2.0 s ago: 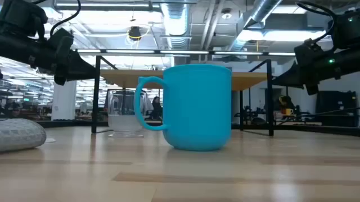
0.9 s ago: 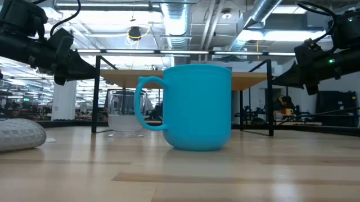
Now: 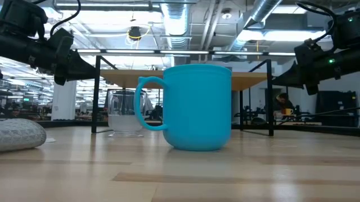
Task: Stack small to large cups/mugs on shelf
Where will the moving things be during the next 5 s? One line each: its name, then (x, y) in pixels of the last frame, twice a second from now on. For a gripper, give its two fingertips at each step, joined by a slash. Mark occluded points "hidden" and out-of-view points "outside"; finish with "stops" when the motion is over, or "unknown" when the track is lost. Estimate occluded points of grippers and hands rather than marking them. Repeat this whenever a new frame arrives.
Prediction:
robot's right gripper: (272, 83)/(273, 84) (272, 83)/(273, 84) (272, 83)/(273, 84) (272, 83)/(273, 84) (272, 83)/(273, 84) (272, 82)/(272, 83) (272, 82)/(273, 83) (269, 69)/(271, 74) (273, 17)/(271, 29) outside/(280, 8) (314, 20)/(306, 33)

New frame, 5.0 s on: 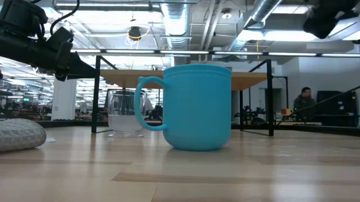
robot's right gripper: (314, 20)/(306, 33) outside/(356, 34) outside outside outside outside outside outside outside outside outside

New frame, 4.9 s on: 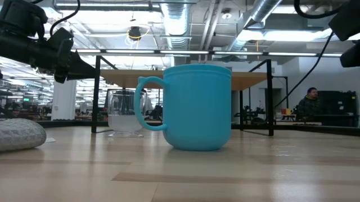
green mug: hidden hidden (340, 37) (278, 36) (245, 15) (229, 31) (218, 42) (217, 46) (219, 50) (220, 54) (225, 56)
robot's right gripper: outside outside (328, 37)/(326, 38) (273, 37)/(273, 38) (246, 16)/(245, 17) (226, 27)/(226, 27) (221, 38)/(221, 39) (225, 47)/(225, 48) (228, 53)/(228, 53) stops

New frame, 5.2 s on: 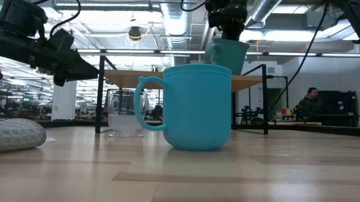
robot's right gripper: (228, 53)/(228, 54) (227, 54)/(227, 54) (226, 57)/(226, 58) (226, 58)/(226, 59) (227, 59)/(226, 59) (227, 59)/(226, 60) (225, 59)/(225, 60) (222, 63)/(222, 64) (223, 64)/(222, 66) (216, 49)/(215, 52) (221, 20)/(221, 24)

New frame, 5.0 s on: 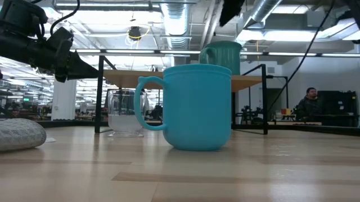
robot's left gripper: (98, 77)/(99, 75) (98, 77)/(99, 75) (98, 76)/(100, 73) (99, 75)/(100, 71) (99, 74)/(100, 70) (99, 73)/(101, 69) (102, 58)/(103, 54) (101, 35)/(100, 29) (101, 36)/(100, 30) (100, 25)/(98, 17) (96, 5)/outside
robot's right gripper: (220, 23)/(220, 26) outside outside (240, 7)/(240, 7) (256, 18)/(256, 18) (262, 22)/(262, 22) (267, 29)/(267, 30) (267, 26)/(266, 26) (267, 25)/(267, 26) (267, 27)/(267, 27) (265, 29)/(264, 29)

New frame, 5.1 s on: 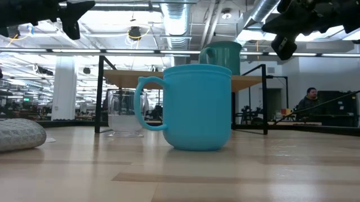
large blue mug: (190, 107) (190, 107) (190, 107) (190, 107) (190, 107) (190, 107) (190, 107) (190, 107) (184, 105) (179, 95) (194, 81)
robot's left gripper: (95, 2)/outside (103, 2)/outside outside outside (177, 11)/(174, 3) (196, 47)/(194, 41) (189, 59)/(187, 53) (194, 77)/(193, 72) (191, 97)/(191, 93) (188, 96)/(188, 96) (196, 73)/(196, 73)
robot's right gripper: (265, 29)/(264, 29) (258, 39)/(258, 40) (256, 48)/(256, 48) (277, 60)/(276, 60) (283, 56)/(283, 57) (298, 54)/(297, 55) (303, 54)/(302, 55) (304, 57)/(303, 58) stops

